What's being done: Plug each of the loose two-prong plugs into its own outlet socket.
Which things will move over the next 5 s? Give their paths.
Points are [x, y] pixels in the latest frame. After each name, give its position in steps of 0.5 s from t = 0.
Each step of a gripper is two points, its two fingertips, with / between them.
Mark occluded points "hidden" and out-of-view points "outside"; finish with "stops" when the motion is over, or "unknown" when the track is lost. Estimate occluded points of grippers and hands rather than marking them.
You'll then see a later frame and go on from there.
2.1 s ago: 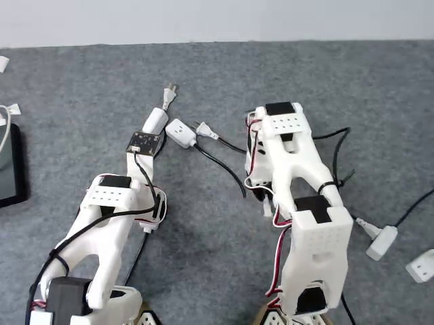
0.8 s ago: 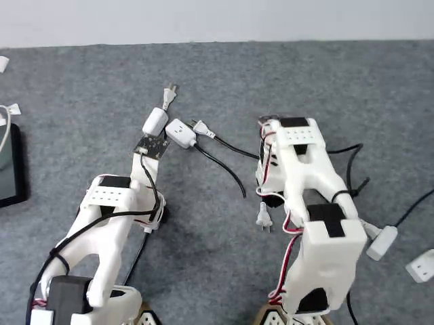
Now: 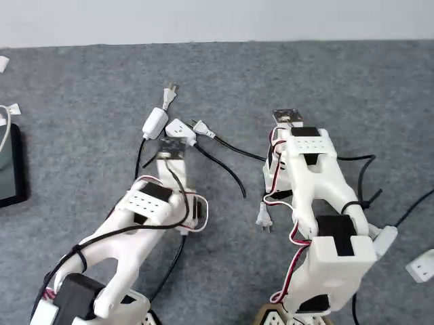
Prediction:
white two-prong plug with black cord: [267, 191] [267, 191] [267, 191] [266, 191] [266, 193] [265, 194] [263, 194] [262, 193] [262, 189] [253, 176] [205, 173]
white two-prong plug with black cord: [226, 143] [226, 143] [226, 143] [226, 143] [226, 143] [226, 143] [226, 143] [226, 143] [226, 142] [226, 139] [220, 152]
left gripper: [173, 209]/[196, 211] [168, 205]/[194, 197] [164, 203]/[202, 194] [158, 203]/[203, 200] [157, 204]/[202, 202] [156, 205]/[202, 203] [156, 205]/[202, 204] [156, 205]/[202, 204] [153, 205]/[193, 204] [143, 204]/[158, 204] [143, 206]/[152, 209]
right gripper: [271, 198]/[292, 196] [271, 198]/[291, 195] [267, 202]/[287, 198] [259, 209]/[278, 205] [257, 214]/[275, 210] [255, 218]/[273, 214] [253, 217]/[270, 214] [253, 216]/[268, 214] [254, 212]/[267, 210] [248, 203]/[260, 200] [214, 209]/[226, 203]

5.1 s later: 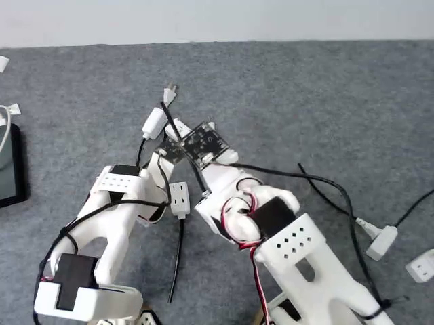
white two-prong plug with black cord: [196, 173] [197, 173] [207, 172] [214, 169] [206, 160] [196, 158] [194, 160] [195, 158] [194, 154] stops
left gripper: [143, 207]/[151, 210] [148, 217]/[155, 222] [149, 219]/[156, 225] [122, 212]/[134, 215] [101, 207]/[118, 205] [97, 207]/[115, 202] stops
right gripper: [207, 210]/[220, 203] [202, 211]/[214, 204] [196, 203]/[208, 199] [195, 196]/[207, 194] [186, 188]/[199, 186] [177, 188]/[190, 186] [175, 190]/[188, 188] [176, 189]/[189, 187] [176, 186]/[188, 184] [176, 187]/[188, 184] [178, 190]/[189, 186]

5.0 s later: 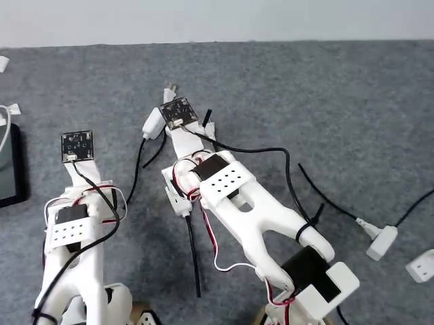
white outlet socket with black cord: [188, 229] [188, 229] [188, 230] [191, 226] [215, 220] [215, 220] [216, 221] [216, 221] [213, 224] [211, 231] [210, 237]
white two-prong plug with black cord: [191, 156] [191, 158] [191, 161] [215, 161] [247, 169] stops
right gripper: [178, 190]/[189, 186] [178, 191]/[190, 186] [180, 193]/[192, 186] [180, 191]/[202, 176] [191, 186]/[213, 175] [197, 187]/[218, 178] [203, 189]/[224, 180] [201, 193]/[219, 186] [189, 203]/[203, 195] [184, 212]/[193, 205] [186, 223]/[188, 213]

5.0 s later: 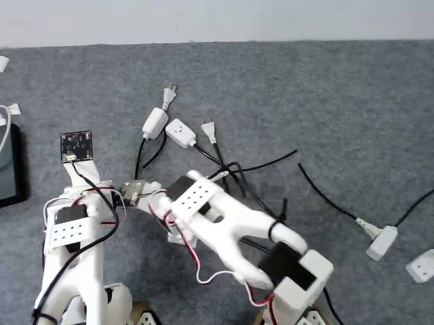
white outlet socket with black cord: [210, 237] [201, 236] [192, 234] stops
white two-prong plug with black cord: [247, 169] [247, 169] [247, 169] [246, 169] [244, 169] [242, 170] [238, 166] [233, 160] [250, 170] [273, 183] [273, 191]
right gripper: [186, 223]/[188, 213] [179, 218]/[184, 210] [172, 213]/[180, 207] [176, 203]/[186, 200] [197, 189]/[208, 188] [218, 174]/[229, 176] [225, 167]/[235, 169] [223, 163]/[231, 166] [245, 176]/[253, 175] [274, 192]/[282, 188] [278, 192]/[289, 189]

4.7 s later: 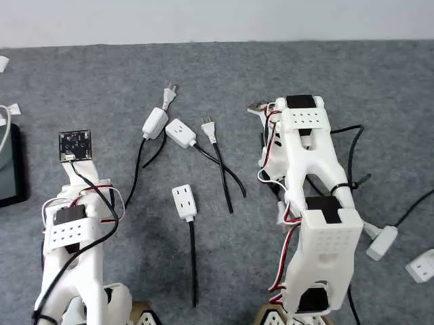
white two-prong plug with black cord: [275, 188] [273, 193] [273, 193] [273, 193] [270, 194] [269, 194] [269, 195] [253, 190] [215, 177] [181, 168] [170, 180]
left gripper: [95, 206]/[113, 202] [95, 206]/[113, 202] [95, 206]/[113, 202] [95, 206]/[113, 202] [95, 206]/[113, 202] [95, 206]/[113, 202] [95, 206]/[113, 202] [96, 205]/[114, 202] [98, 202]/[116, 202] [102, 200]/[119, 205] [111, 207]/[127, 216]
right gripper: [273, 193]/[282, 188] [281, 192]/[294, 190] [276, 202]/[291, 200] [270, 206]/[287, 203] [268, 211]/[284, 207] [268, 213]/[283, 209] [268, 214]/[282, 210] [255, 213]/[269, 208] [224, 208]/[236, 202] [196, 205]/[208, 198] [184, 213]/[194, 205]

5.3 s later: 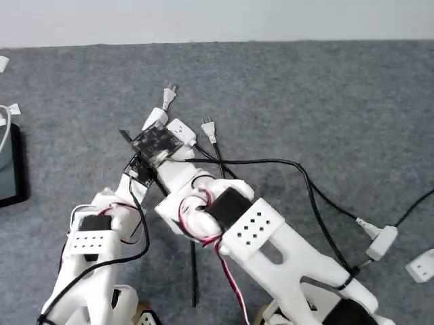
white two-prong plug with black cord: [163, 188] [174, 169] [174, 169] [176, 169] [176, 170] [176, 171] [177, 171] [180, 171] [183, 171] [207, 176] [252, 185]
left gripper: [117, 211]/[131, 222] [111, 211]/[128, 213] stops
right gripper: [176, 218]/[186, 209] [181, 203]/[193, 198] [181, 200]/[193, 194] [183, 199]/[195, 193] [183, 199]/[195, 193] [184, 200]/[196, 194] [185, 201]/[197, 194] [188, 201]/[200, 195] [191, 201]/[203, 195] [212, 205]/[225, 200] [251, 214]/[264, 211]

